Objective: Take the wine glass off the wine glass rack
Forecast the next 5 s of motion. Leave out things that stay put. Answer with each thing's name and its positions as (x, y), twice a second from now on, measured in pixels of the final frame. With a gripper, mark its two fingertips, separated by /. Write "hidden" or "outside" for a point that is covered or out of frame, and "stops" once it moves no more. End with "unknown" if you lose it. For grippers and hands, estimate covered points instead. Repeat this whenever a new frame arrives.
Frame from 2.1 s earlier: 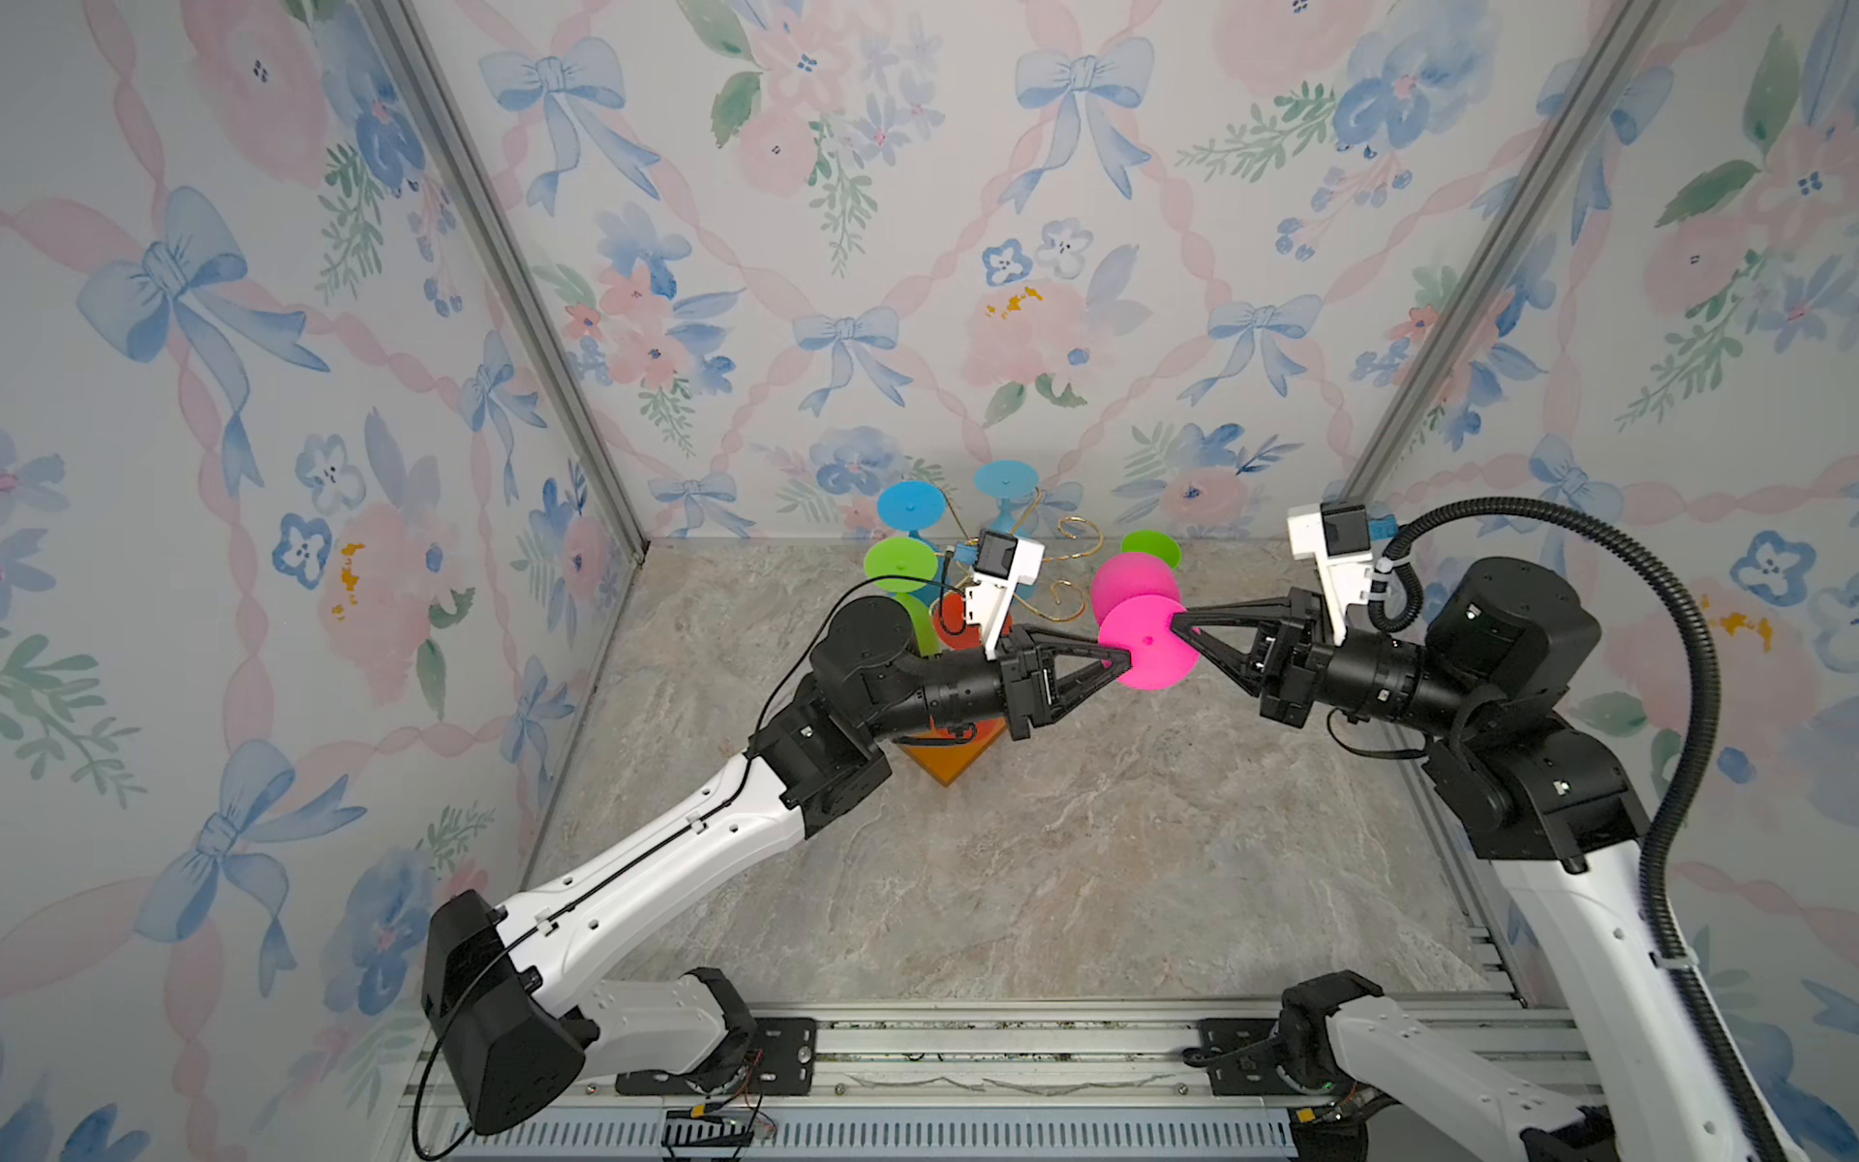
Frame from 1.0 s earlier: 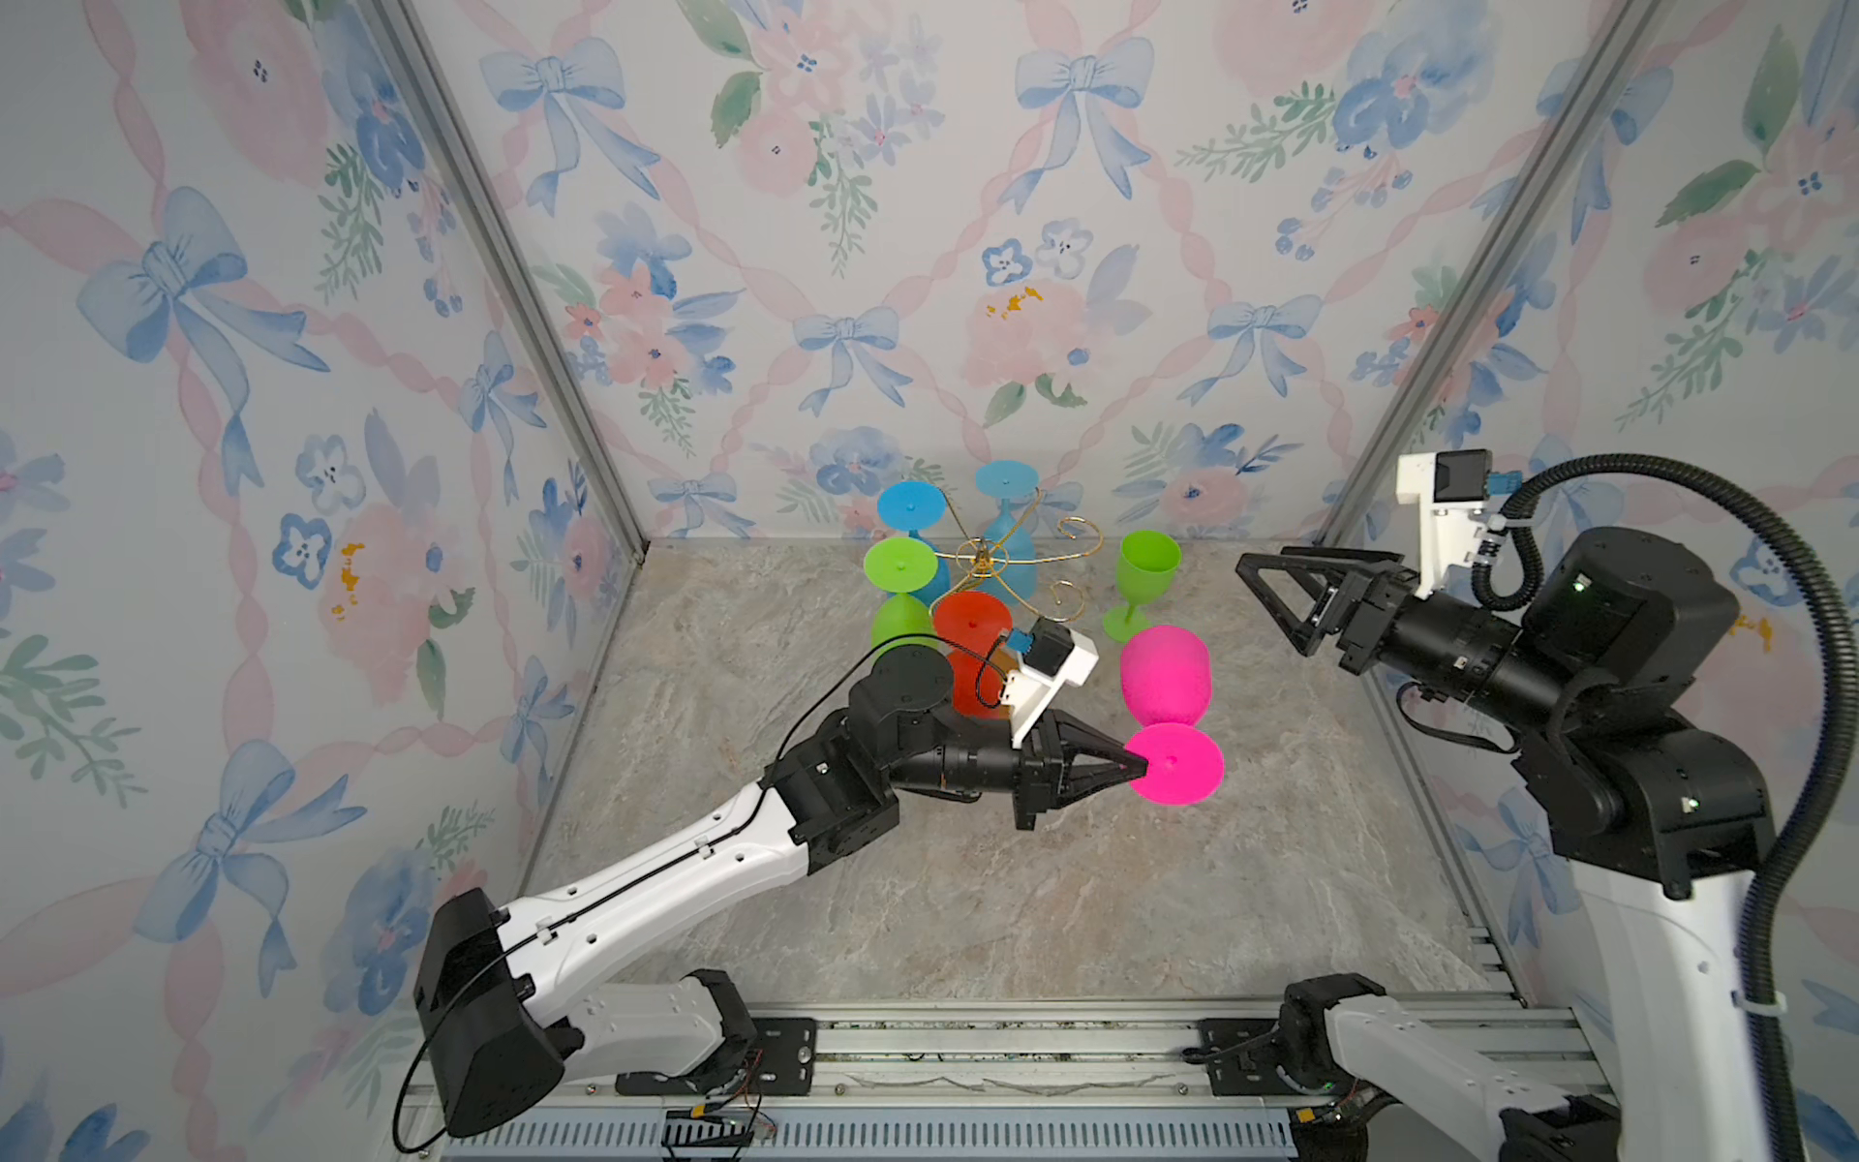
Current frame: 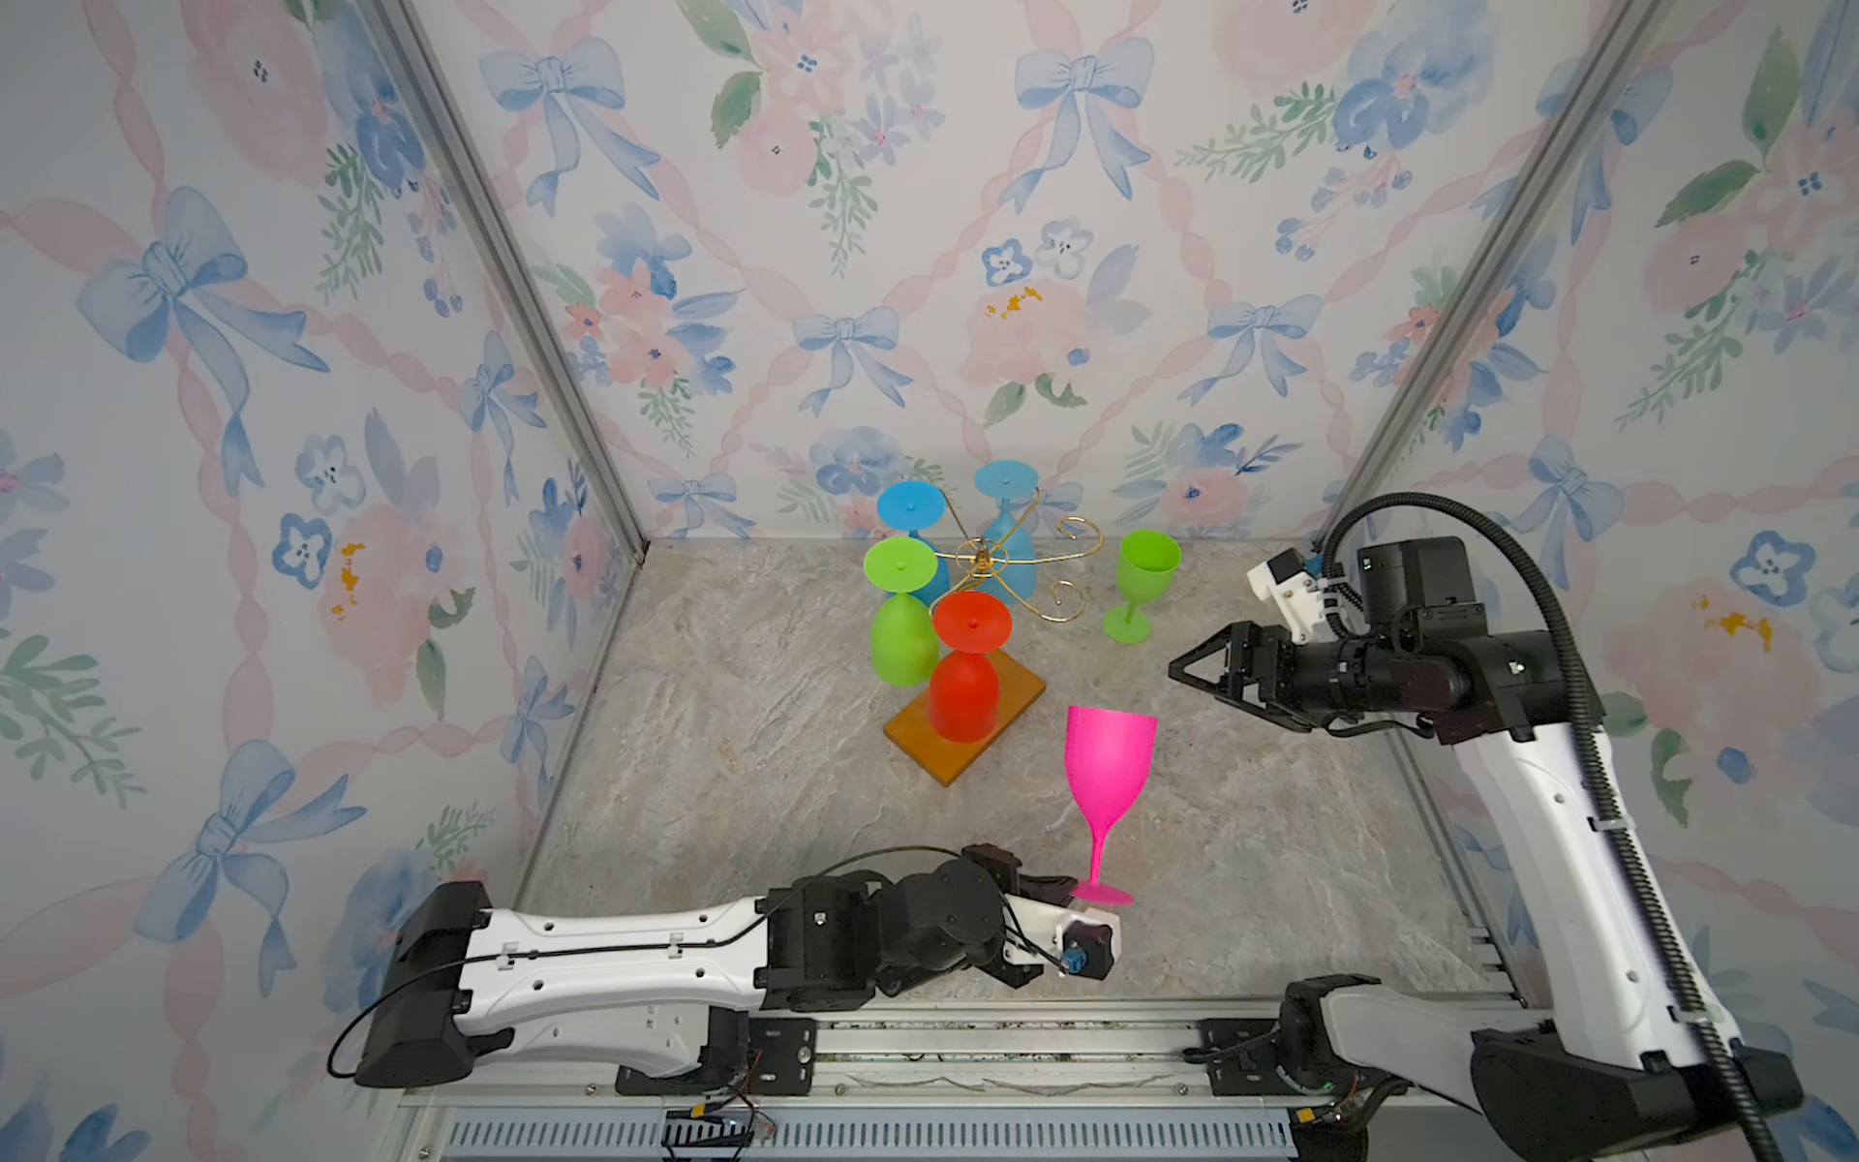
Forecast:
pink wine glass: (1107, 784) (1083, 799) (1045, 798) (1031, 795) (1028, 793) (1029, 792) (1033, 785) (1049, 774) (1133, 737) (1198, 690) (1241, 634)
robot's left gripper: (1072, 881)/(1073, 886) (1026, 881)/(1025, 884) (990, 864)/(989, 866) (972, 861)/(971, 863) (968, 859)/(967, 861) (967, 859)/(966, 860) (969, 853)/(964, 862) (968, 833)/(962, 870) (945, 761)/(995, 832) (838, 709)/(918, 753) (777, 687)/(857, 701)
robot's right gripper: (1172, 670)/(1216, 692) (1135, 713)/(1183, 723) (1102, 739)/(1149, 739) (1065, 741)/(1099, 739) (1055, 746)/(1079, 745) (1056, 752)/(1066, 751) (1064, 754)/(1066, 754) (1091, 739)/(1093, 738) (1183, 718)/(1185, 718) (1246, 668)/(1248, 667) (1286, 617)/(1288, 617)

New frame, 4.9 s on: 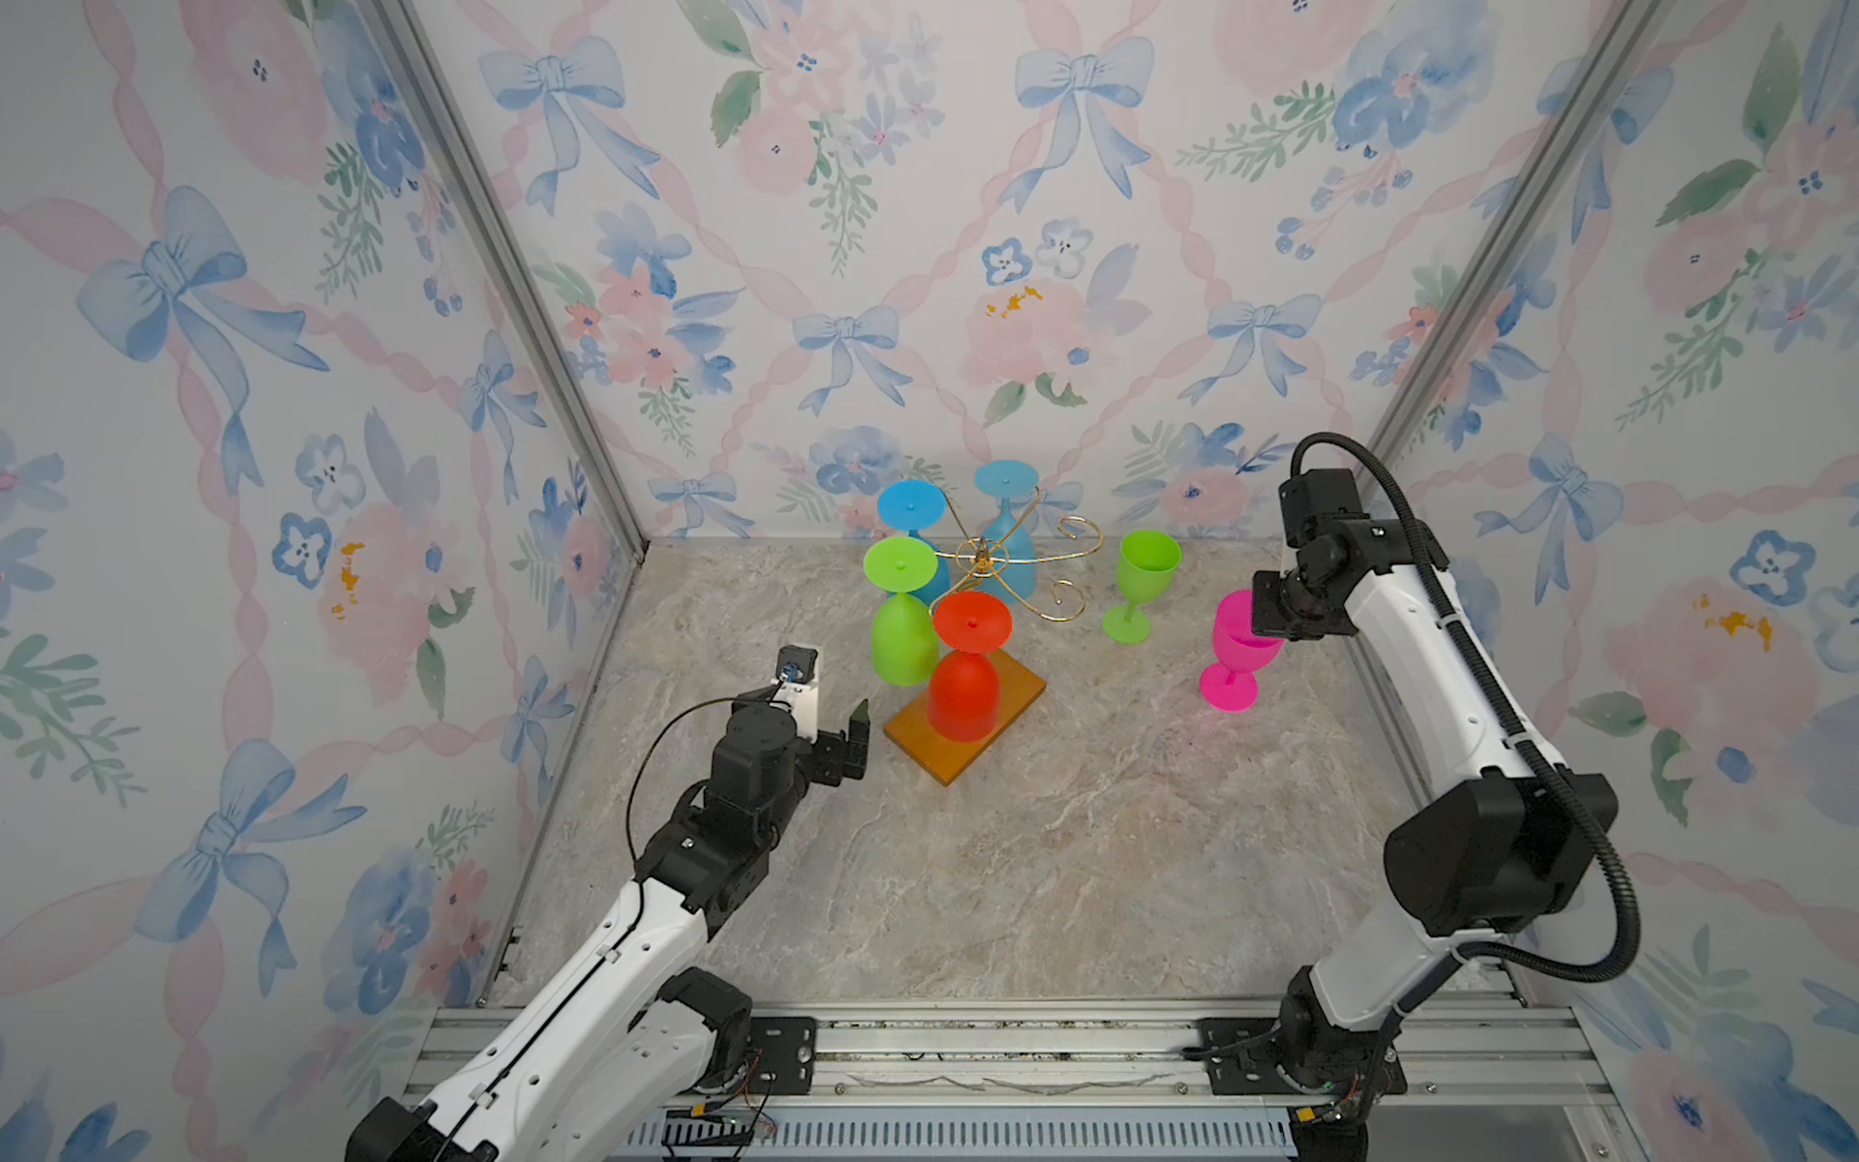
pink wine glass: (1243, 642) (1228, 593) (1217, 579) stops
robot's left gripper: (784, 689)/(865, 706) (767, 644)/(846, 652) (748, 630)/(826, 632) (750, 627)/(827, 628) (750, 631)/(827, 632) (750, 634)/(827, 635) (748, 634)/(826, 634) (750, 633)/(828, 634) (738, 636)/(816, 635) (769, 642)/(840, 647) (798, 643)/(859, 648)
robot's right gripper: (1286, 623)/(1288, 623) (1269, 571)/(1270, 571) (1261, 563)/(1263, 563) (1250, 564)/(1252, 565) (1246, 564)/(1248, 565) (1243, 565)/(1248, 566) (1239, 559)/(1255, 563) (1245, 532)/(1292, 541) (1212, 554)/(1268, 569) (1183, 605)/(1232, 617) (1160, 633)/(1195, 637)

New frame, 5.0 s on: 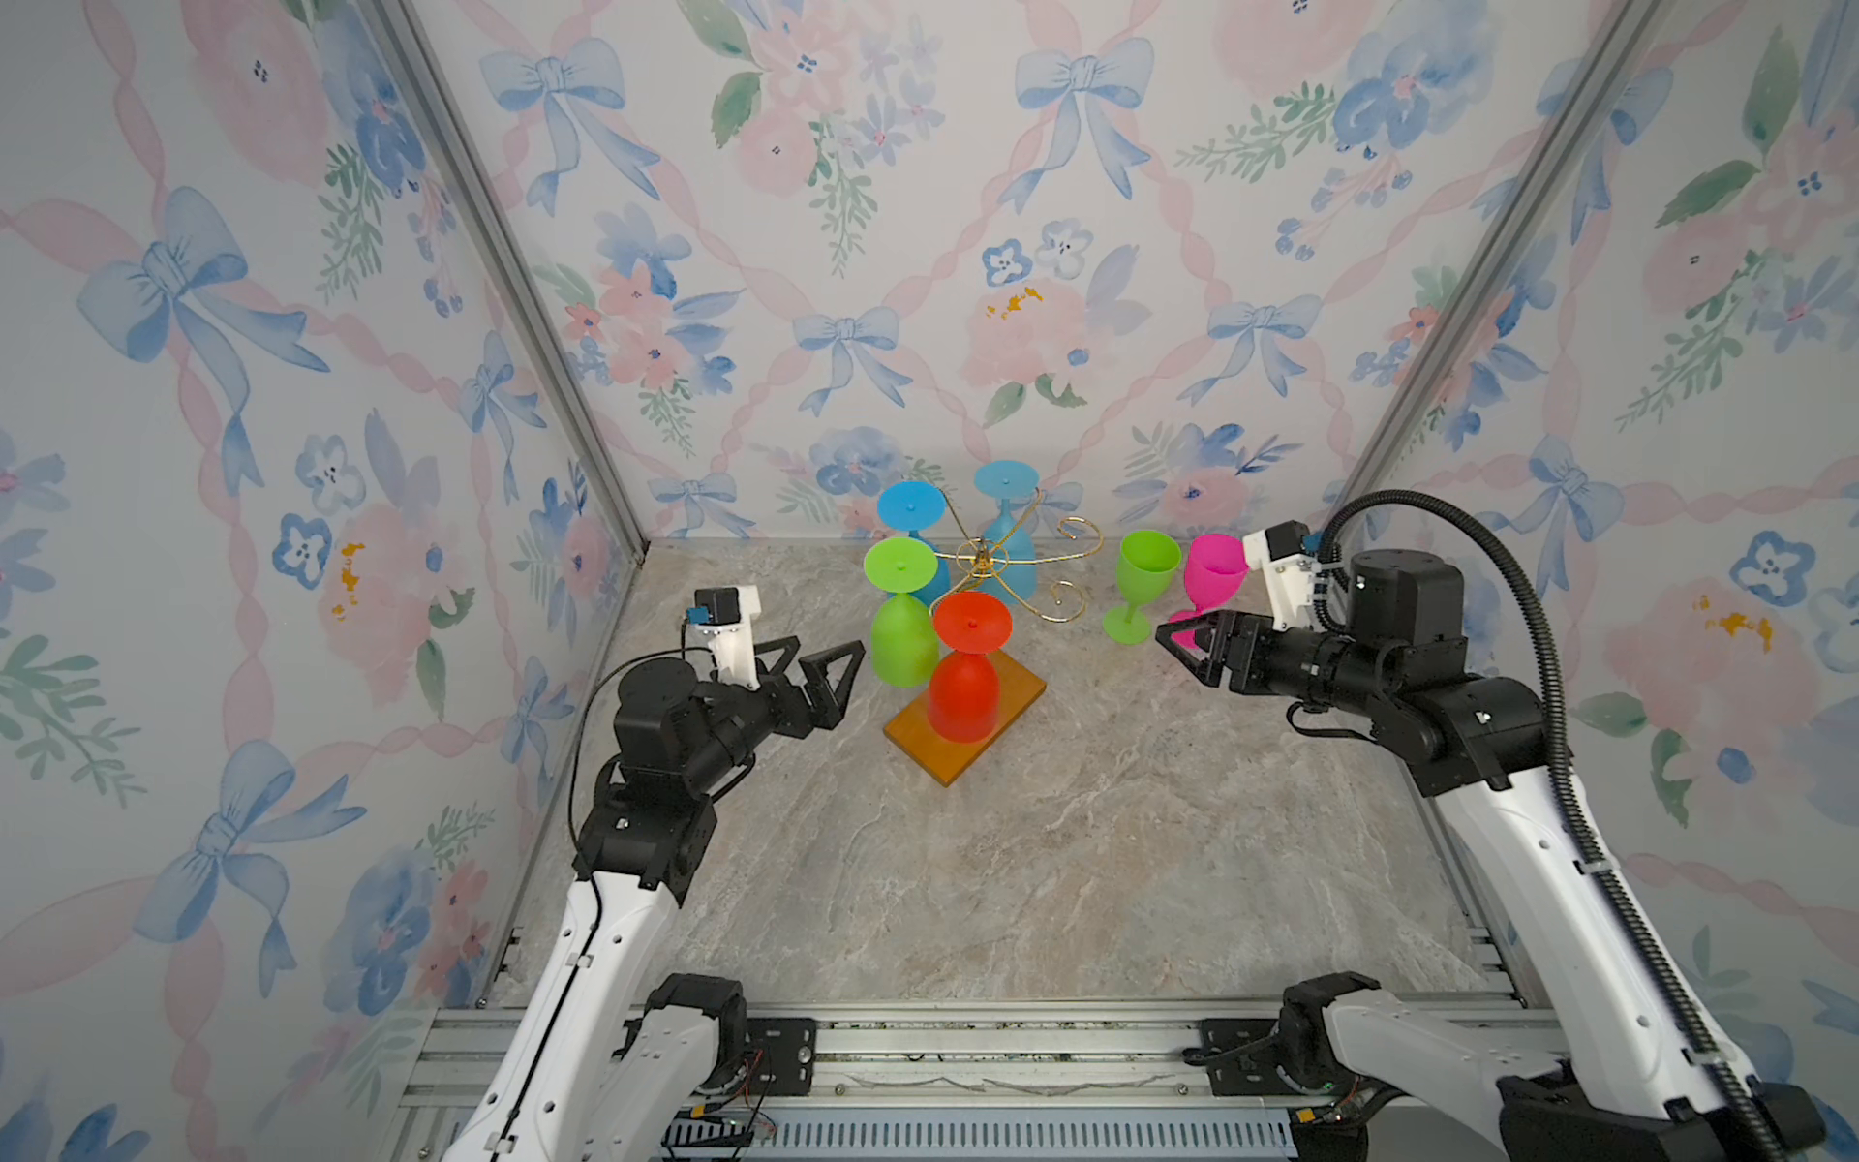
red wine glass: (964, 677) (964, 677) (964, 677) (964, 677) (964, 677) (964, 680) (957, 667) (957, 640) stops
robot's left gripper: (796, 642)/(859, 648) (831, 649)/(874, 641) (881, 661)/(913, 647) (925, 664)/(950, 641) (950, 656)/(967, 639) (955, 647)/(965, 637) (959, 641)/(963, 636) (958, 644)/(959, 642) (946, 638)/(947, 637) stops

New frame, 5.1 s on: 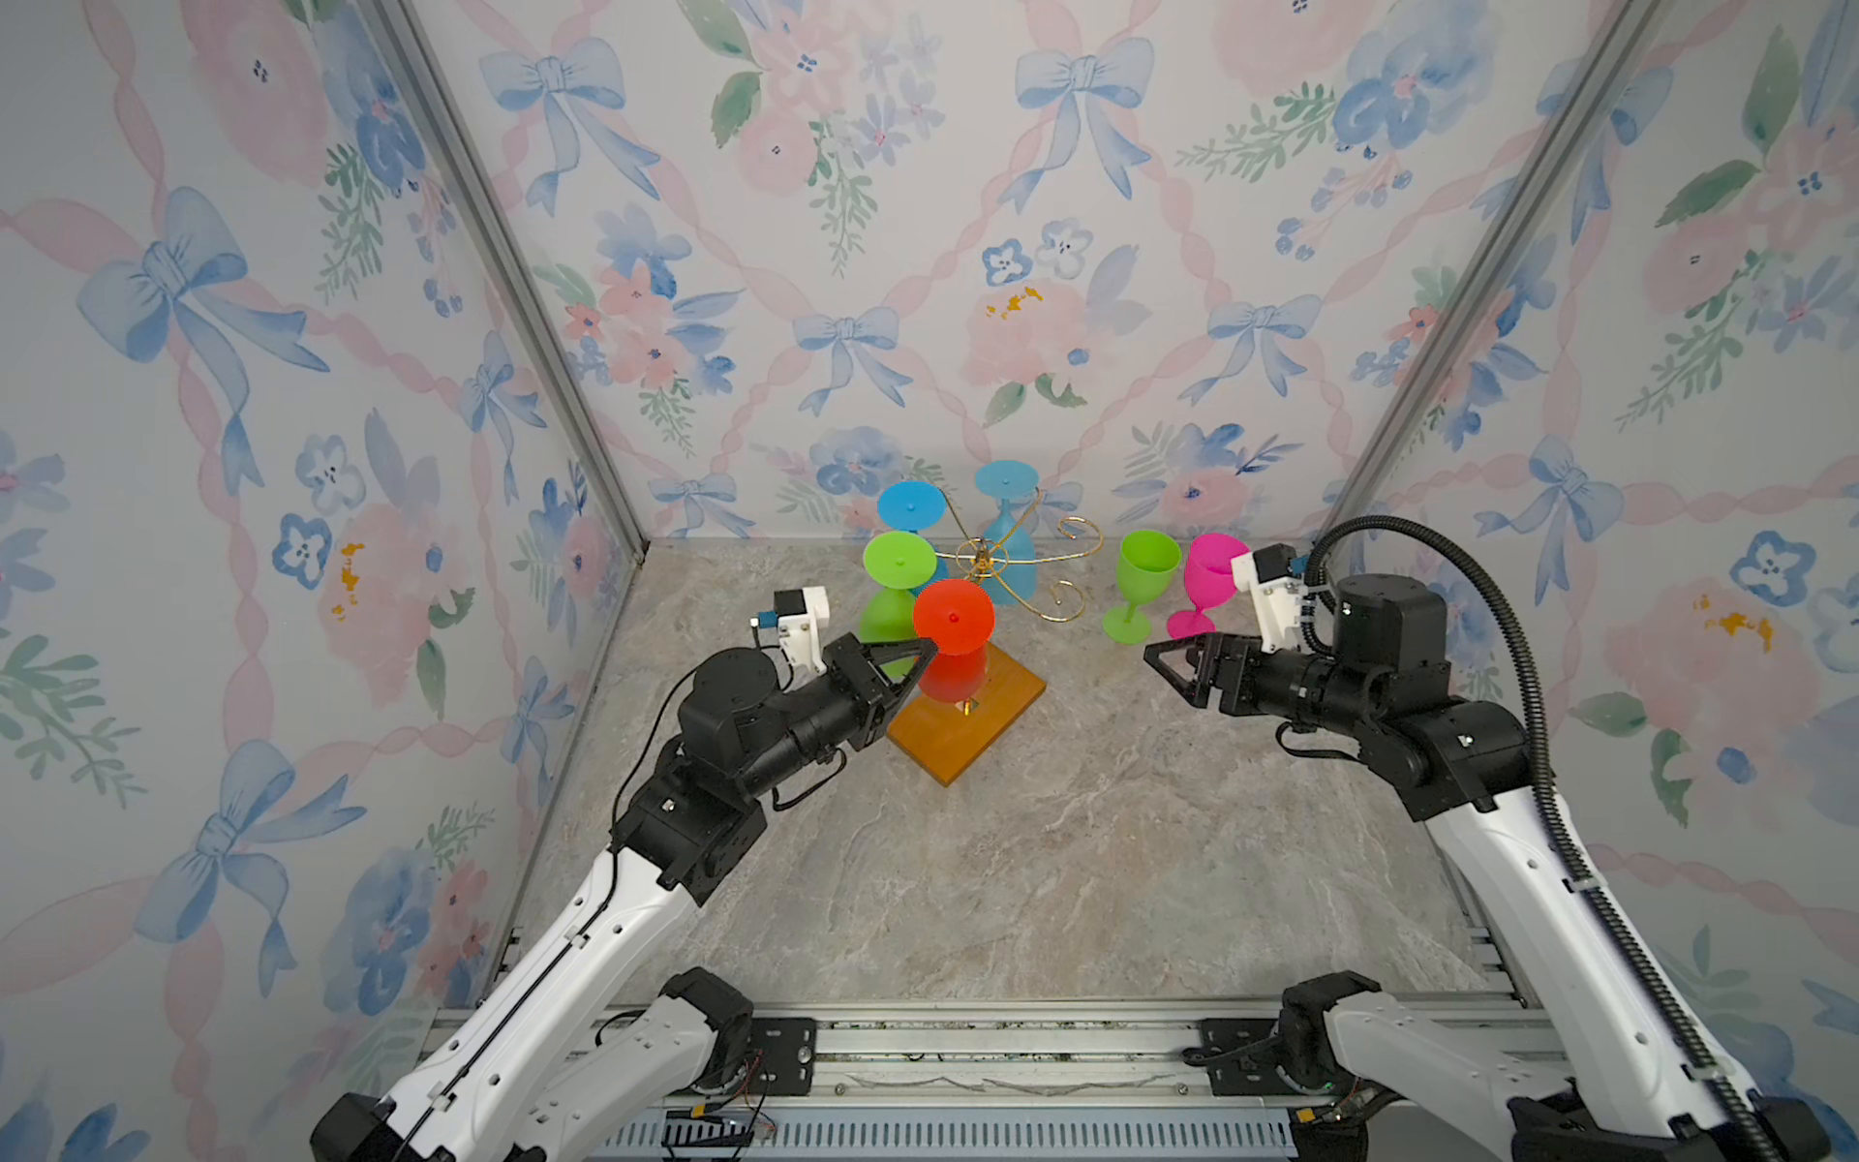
red wine glass: (953, 648) (943, 645) (955, 639) (960, 630) (951, 625) (967, 633) (979, 635) (992, 646) (1005, 673) (1022, 701) (1034, 706)
robot's left gripper: (930, 647)/(931, 644) (924, 642)/(925, 640) (937, 624)/(938, 622) (958, 632)/(959, 630) (961, 639)/(962, 637) (972, 632)/(973, 630) (984, 632)/(985, 630) (996, 646)/(997, 645) (1000, 684)/(1002, 683) (1004, 726)/(1005, 726) (1009, 736)/(1010, 736)
robot's right gripper: (1147, 652)/(1186, 654) (1146, 652)/(1186, 654) (1145, 652)/(1186, 655) (1145, 654)/(1186, 657) (1145, 654)/(1186, 657) (1145, 654)/(1186, 657) (1144, 651)/(1186, 654) (1141, 647)/(1181, 651) (1141, 645)/(1181, 650) (1133, 646)/(1166, 650) (1086, 685)/(1098, 679)

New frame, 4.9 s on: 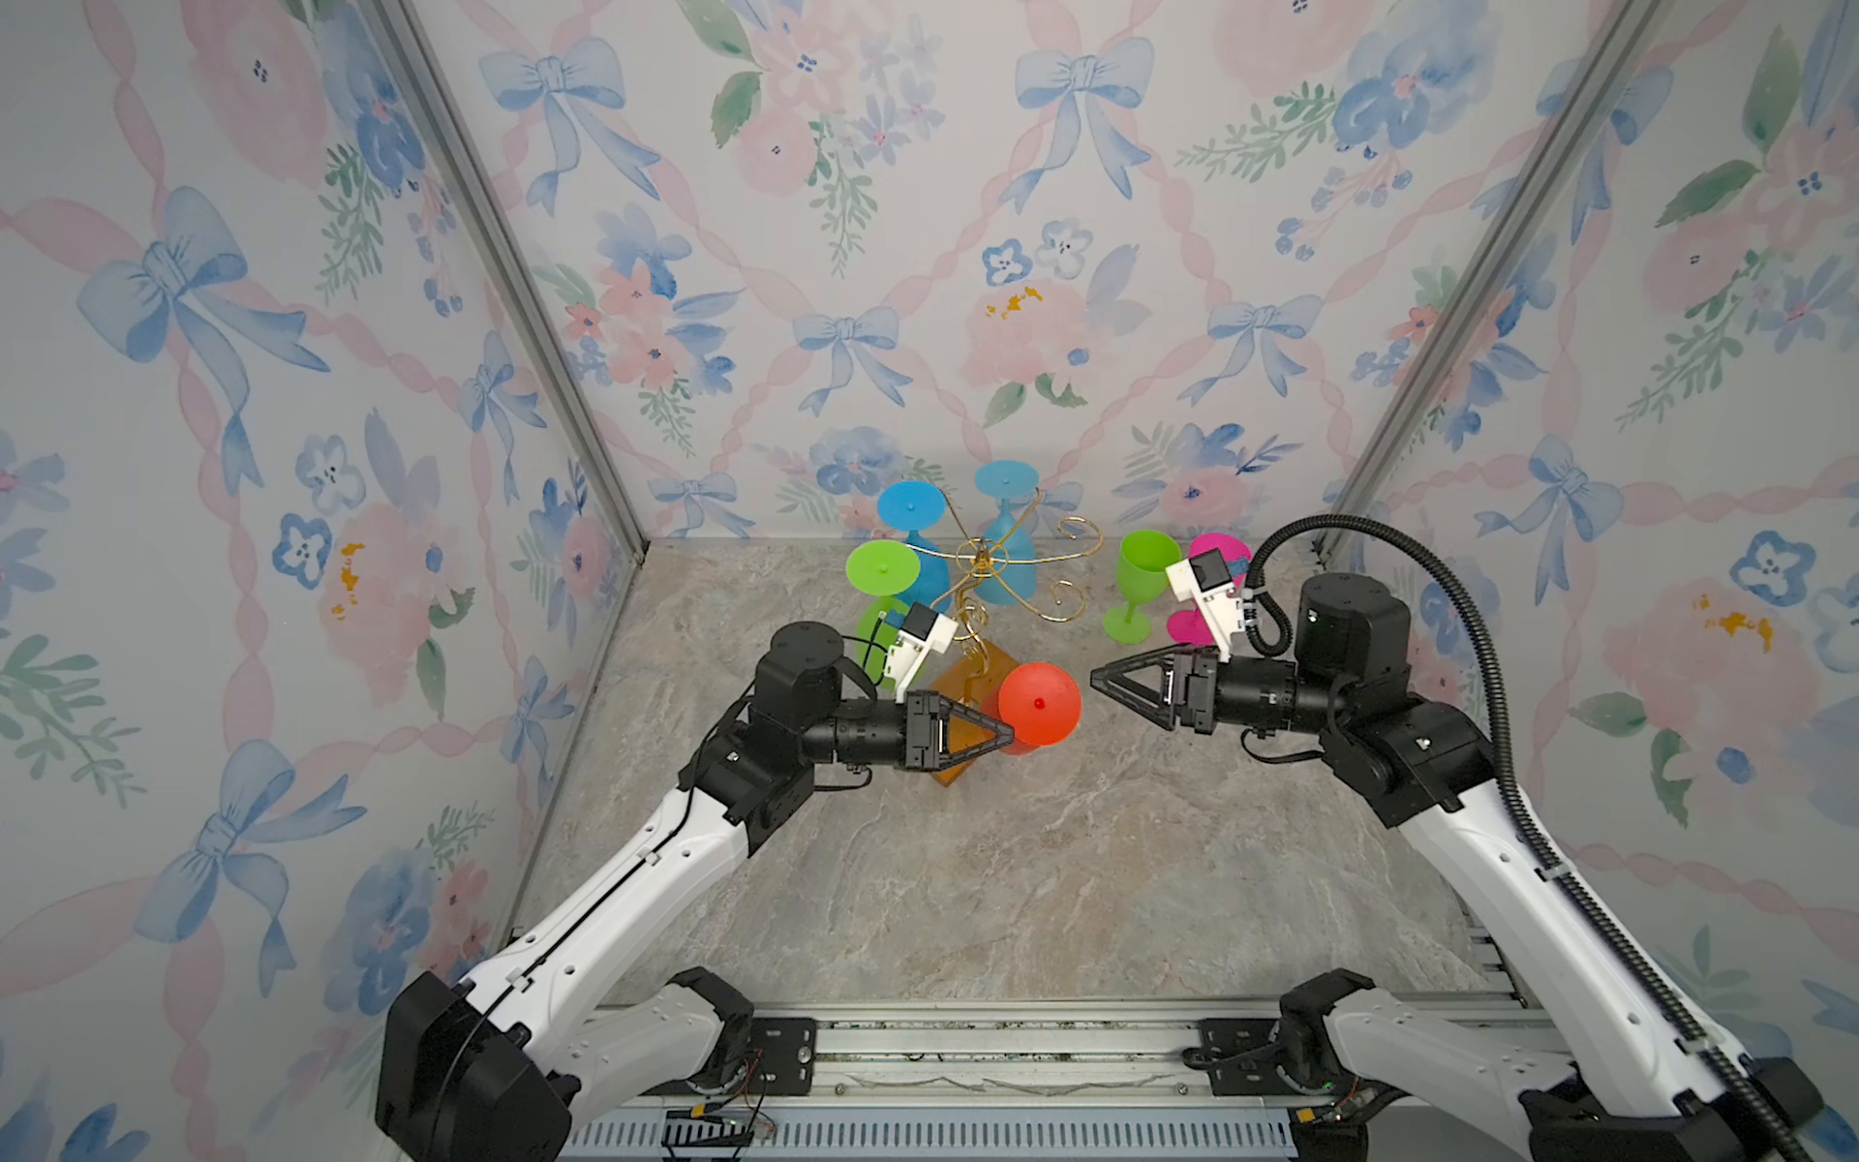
red wine glass: (1034, 706) (1034, 709) (1037, 709) (1035, 710) (1033, 711) (1031, 712) (1063, 731) (1094, 750) (1086, 761) (1052, 767) (1054, 773)
robot's left gripper: (1009, 736)/(1010, 736) (1010, 739)/(1011, 738) (1011, 740)/(1013, 740) (1007, 735)/(1014, 735) (1002, 721)/(1008, 721) (1004, 721)/(1005, 720) (1010, 738)/(1012, 738) (1069, 832)/(1070, 837) (1054, 864)/(1055, 868) (999, 851)/(999, 854) (984, 844)/(983, 846)
robot's right gripper: (1092, 677)/(1106, 672) (1064, 700)/(1074, 696) (1067, 698)/(1069, 698) (1067, 695)/(1067, 695) (1064, 697)/(1065, 698) (1056, 700)/(1057, 700) (1089, 700)/(1106, 707) (1159, 674)/(1186, 705) (1160, 675)/(1192, 706) (1124, 689)/(1166, 706) (1094, 719)/(1123, 726)

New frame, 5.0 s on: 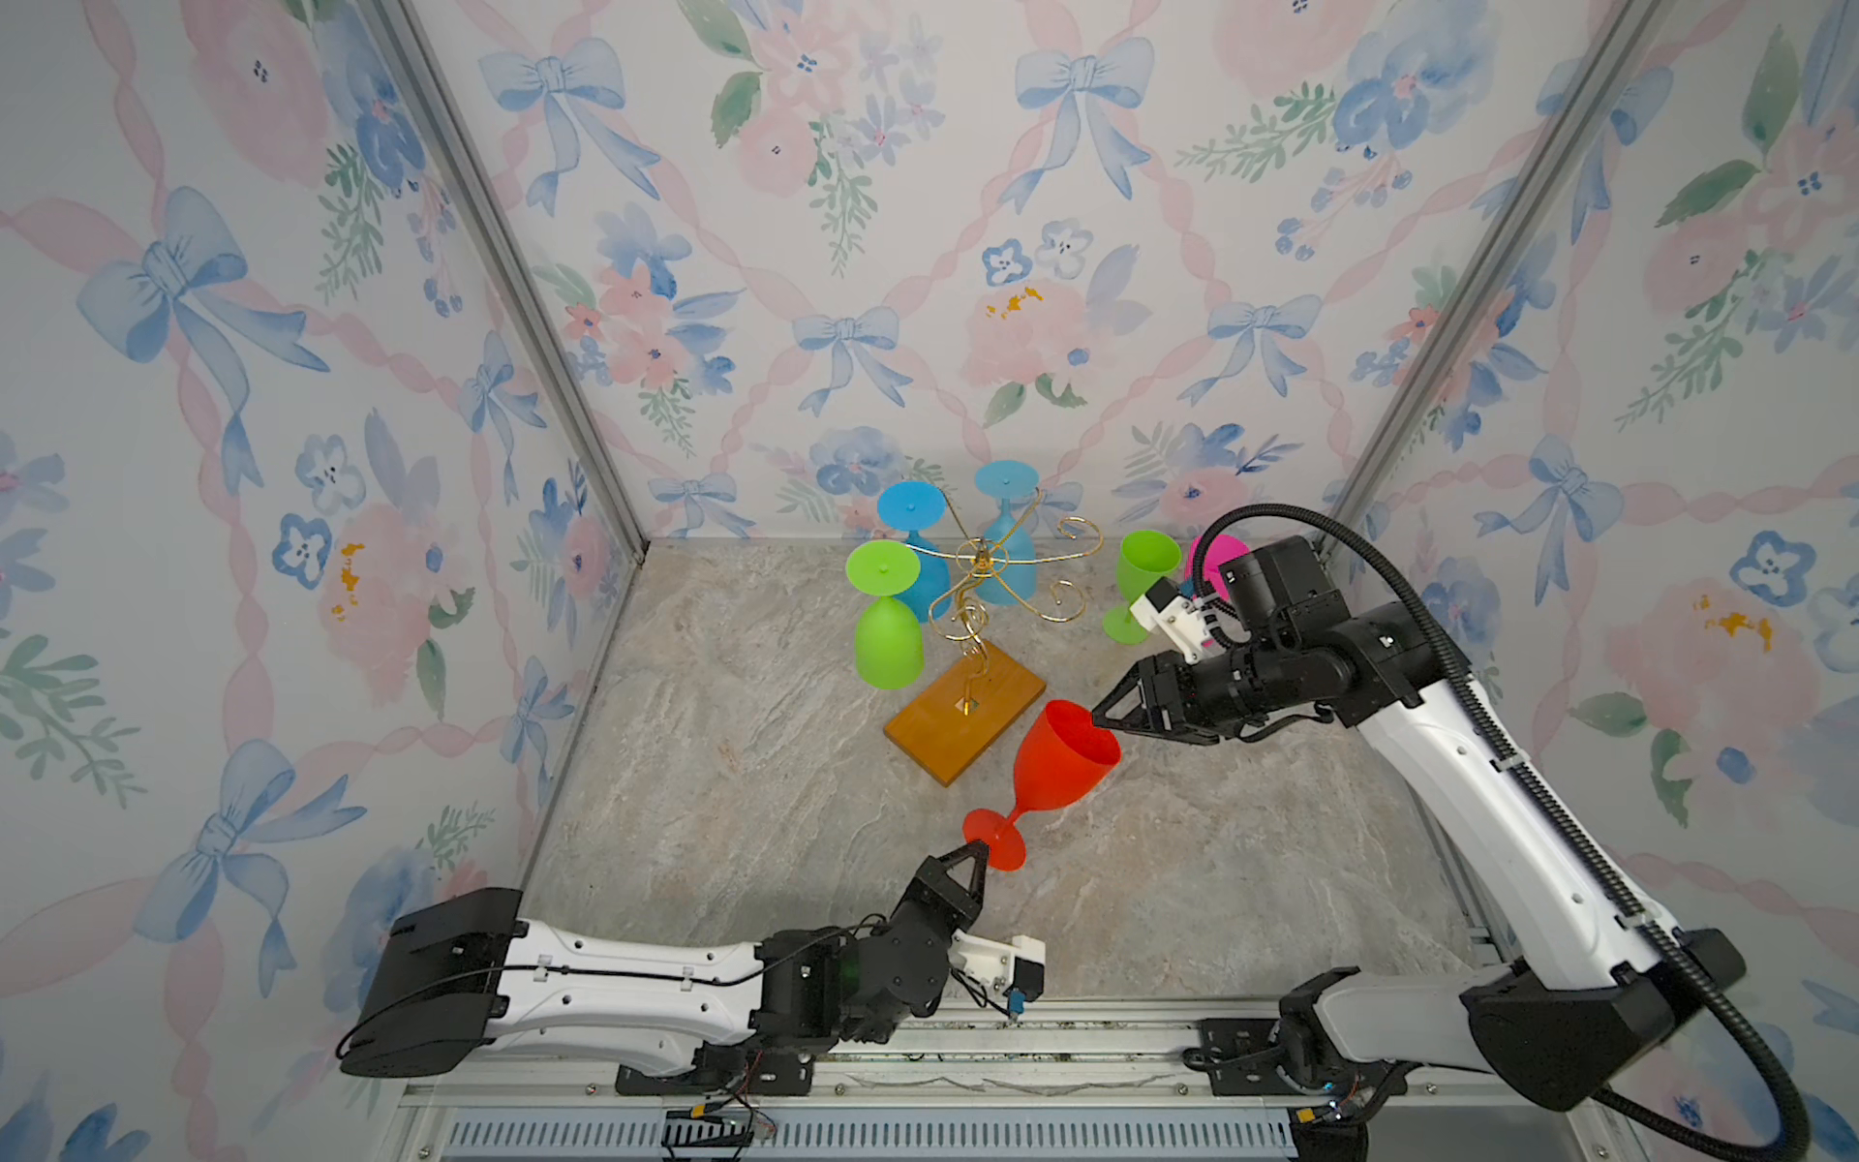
red wine glass: (1054, 773) (1040, 767) (1044, 769) (1072, 741) (1195, 685) (1293, 645) (1301, 593) (1294, 578) (1278, 587) stops
robot's left gripper: (984, 844)/(983, 846) (976, 838)/(975, 840) (973, 838)/(972, 840) (983, 817)/(974, 849) (947, 738)/(1011, 811) (869, 714)/(948, 760) (817, 717)/(891, 738) (785, 714)/(855, 723) (781, 713)/(849, 719) (783, 714)/(850, 720) (777, 703)/(843, 703)
robot's right gripper: (1094, 719)/(1123, 726) (1087, 735)/(1108, 737) (1090, 745)/(1092, 745) (1123, 720)/(1124, 721) (1274, 684)/(1276, 684) (1341, 635)/(1344, 636) (1353, 591)/(1355, 592) (1336, 574)/(1338, 575) (1316, 578)/(1322, 580) (1298, 571)/(1326, 583) (1316, 522)/(1377, 549)

